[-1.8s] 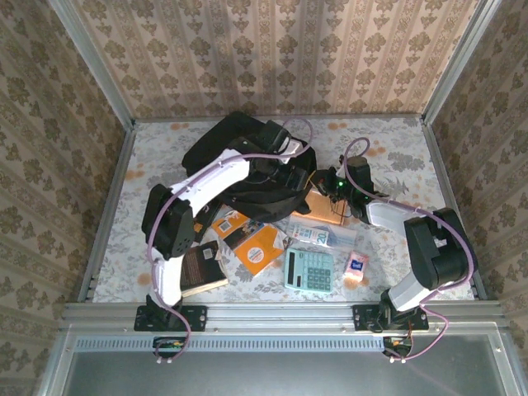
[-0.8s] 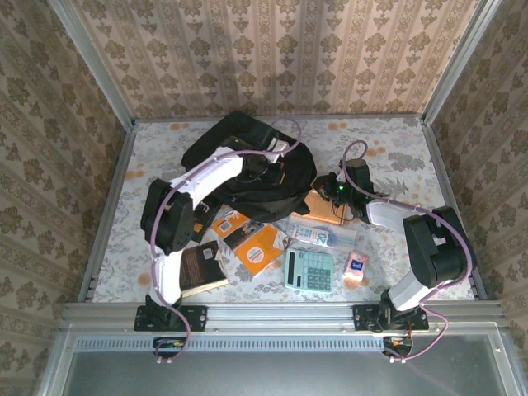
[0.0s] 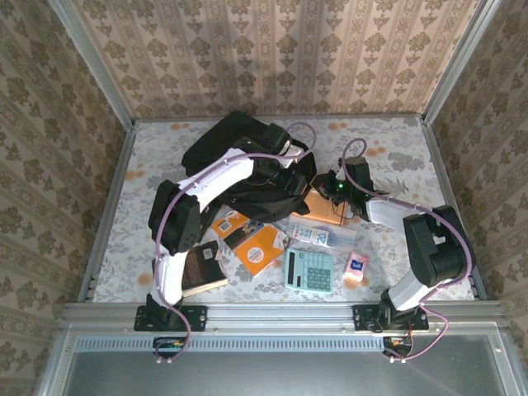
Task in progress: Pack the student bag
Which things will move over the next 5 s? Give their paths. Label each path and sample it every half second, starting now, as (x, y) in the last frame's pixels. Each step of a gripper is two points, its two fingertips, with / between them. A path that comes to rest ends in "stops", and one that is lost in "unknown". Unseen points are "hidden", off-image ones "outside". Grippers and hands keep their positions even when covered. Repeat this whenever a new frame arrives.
left gripper: (305, 182)/(299, 193) (305, 185)/(299, 195) (290, 180)/(288, 186) (284, 168)/(281, 175) (278, 158)/(277, 164) (280, 150)/(279, 157) (281, 151)/(280, 158) (265, 147)/(264, 154) (251, 140)/(251, 147) (245, 139)/(246, 146) (242, 141)/(244, 148)
right gripper: (312, 181)/(311, 184) (310, 181)/(309, 184) (311, 182)/(310, 186) (309, 168)/(307, 172) (304, 157)/(302, 161) (287, 156)/(288, 160) (282, 155)/(284, 160) (287, 150)/(289, 157) (292, 176)/(291, 191) (256, 219)/(261, 223) (228, 238)/(238, 231)

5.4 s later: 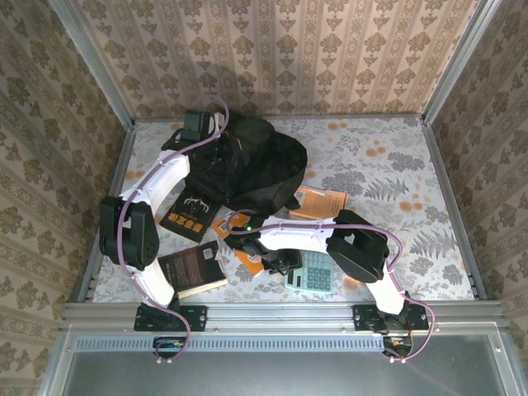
black backpack: (243, 163) (242, 163) (241, 163) (236, 159) (231, 156) (226, 149) (229, 153) (226, 161) (224, 168) (225, 173) (227, 174)
mint green calculator: (309, 271) (312, 266) (304, 245) (288, 192) (272, 148) (253, 143) hidden hidden hidden hidden hidden
pink tissue pack: hidden hidden (356, 266) (356, 266) (356, 266) (356, 266) (356, 266) (356, 266) (356, 266) (356, 266) (349, 254)
left gripper: (239, 141)/(241, 148) (234, 140)/(235, 146) (235, 140)/(237, 146) (239, 131)/(240, 138) (242, 122)/(243, 130) (244, 114)/(245, 121) (248, 113)/(248, 120) (236, 126)/(237, 133) (232, 139)/(234, 145) (237, 146)/(239, 153) (239, 147)/(241, 154)
right gripper: (226, 241)/(234, 234) (235, 240)/(241, 237) (281, 229)/(283, 236) (282, 183)/(284, 189) (279, 145)/(281, 151) (259, 140)/(262, 146) (238, 148)/(242, 154) (253, 143)/(255, 152) (297, 169)/(296, 196) (338, 208)/(329, 242) (342, 219)/(334, 243)

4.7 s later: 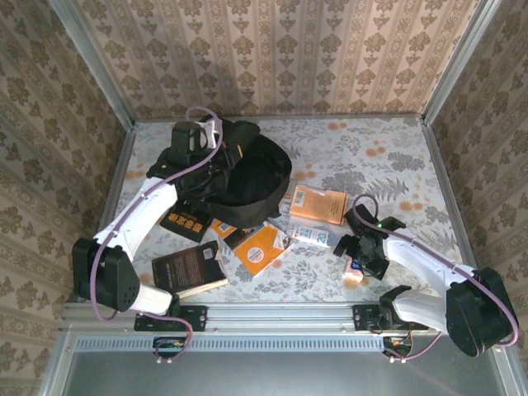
black backpack: (226, 173) (227, 175) (229, 177) (229, 178) (229, 177) (230, 176) (235, 178) stops
pink tissue pack: (356, 266) (344, 245) (320, 216) (259, 168) (247, 174) (236, 181) hidden hidden hidden hidden hidden
left gripper: (239, 148)/(241, 154) (239, 147)/(240, 154) (238, 146)/(240, 154) (238, 146)/(240, 154) (240, 143)/(242, 150) (242, 139)/(243, 147) (255, 154)/(256, 162) (262, 175)/(263, 182) (264, 179)/(265, 186) stops
right gripper: (349, 220)/(336, 252) (338, 219)/(333, 236) (314, 205)/(317, 211) (257, 156)/(259, 163) (265, 158)/(266, 167) (273, 161)/(273, 172) (317, 181)/(315, 191) (342, 201)/(337, 211) (347, 214)/(343, 224) (346, 223)/(344, 231) (337, 218)/(336, 225)

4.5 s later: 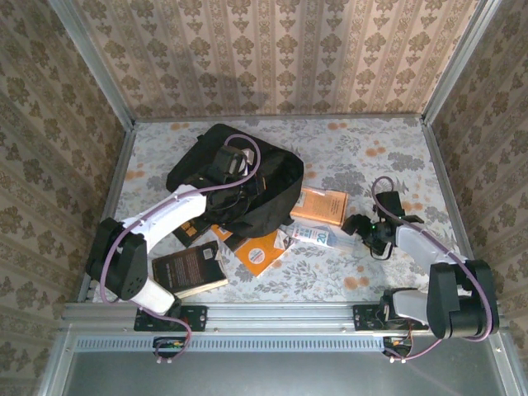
black backpack: (237, 179) (236, 179) (236, 180) (236, 180) (231, 179) (227, 180) (226, 175) (223, 172) (216, 168) (205, 168) (197, 169)
clear ruler set with blue label: (321, 235) (315, 229) (310, 223) (309, 219) (324, 210) (323, 179) (271, 181) (241, 174) (224, 182) (214, 183) (206, 183)
left gripper: (264, 179)/(265, 186) (265, 181)/(266, 187) (265, 182)/(266, 189) (265, 182)/(266, 189) (240, 148)/(241, 155) (231, 148)/(232, 155) (233, 137)/(234, 145) (232, 133)/(234, 140) (222, 126)/(224, 134) (208, 132)/(211, 138) (197, 136)/(200, 142)
right gripper: (346, 223)/(344, 231) (337, 218)/(336, 225) (328, 213)/(329, 219) (325, 215)/(327, 220) (340, 210)/(340, 215) (342, 179)/(342, 185) (285, 174)/(286, 179) (240, 166)/(245, 173) (232, 168)/(244, 183) (248, 168)/(255, 182) (263, 172)/(267, 185)

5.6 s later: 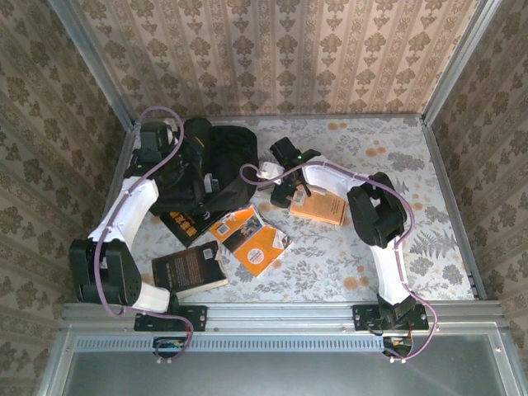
black backpack: (197, 170) (201, 169) (209, 168) (218, 167) (224, 167) (231, 168) (237, 168) (236, 167) (234, 171) (239, 172) (245, 172)
pink tissue pack: hidden hidden hidden (220, 175) (225, 174) (230, 173) (236, 172) (234, 172) (238, 175) (239, 177) hidden
clear ruler set with blue label: (206, 184) (208, 184) (214, 185) (219, 186) (224, 186) (228, 186) (233, 186) (233, 183) (236, 188) (238, 191) (243, 193)
translucent pen case: (275, 189) (279, 183) (290, 169) (301, 155) (290, 156) (274, 160) (258, 164) (257, 169) (257, 167) (261, 172) (262, 176)
light orange paperback book: (318, 205) (321, 206) (327, 209) (334, 213) stops
left gripper: (198, 139)/(202, 144) (203, 136)/(207, 142) (214, 132)/(218, 138) (226, 128)/(228, 134) (229, 127)/(231, 133) (231, 126)/(233, 133) (233, 125)/(234, 133) (229, 124)/(231, 131) (241, 129)/(243, 136) (248, 143)/(250, 150) (257, 158)/(258, 165)
right gripper: (273, 200)/(285, 207) (280, 197)/(288, 201) (288, 186)/(294, 191) (296, 175)/(301, 181) (286, 173)/(290, 179) (270, 174)/(275, 178) (255, 175)/(261, 178) (245, 170)/(252, 175) (252, 177)/(261, 192) (285, 180)/(289, 196) (329, 169)/(325, 183)

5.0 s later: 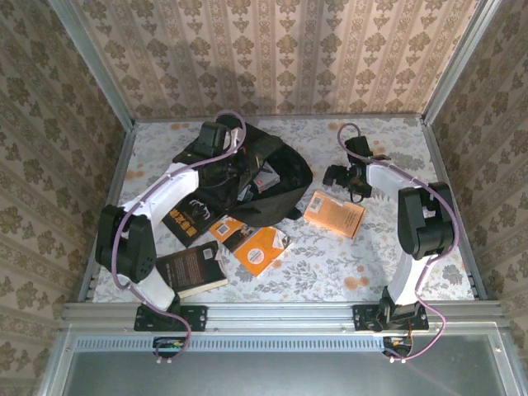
light orange paperback book: (335, 214) (332, 224) (314, 233) (308, 231) (306, 228) (308, 221) (306, 221) (299, 226) (296, 226) (290, 214) (270, 183)
left gripper: (257, 158)/(258, 165) (252, 162)/(254, 168) (248, 160)/(250, 167) (250, 161)/(252, 168) (252, 162)/(254, 170) (262, 166)/(263, 176) (273, 181)/(274, 190) (286, 202)/(286, 209) (291, 209)/(291, 215) (283, 198)/(284, 204) (259, 173)/(262, 177)
right gripper: (329, 169)/(325, 183) (331, 200)/(328, 210) (314, 231)/(333, 243) (312, 228)/(328, 241) (312, 224)/(320, 232) (318, 217)/(324, 225) (316, 217)/(324, 228) (310, 224)/(321, 236) (308, 227)/(321, 241) (308, 219)/(328, 243) (288, 200)/(303, 225)

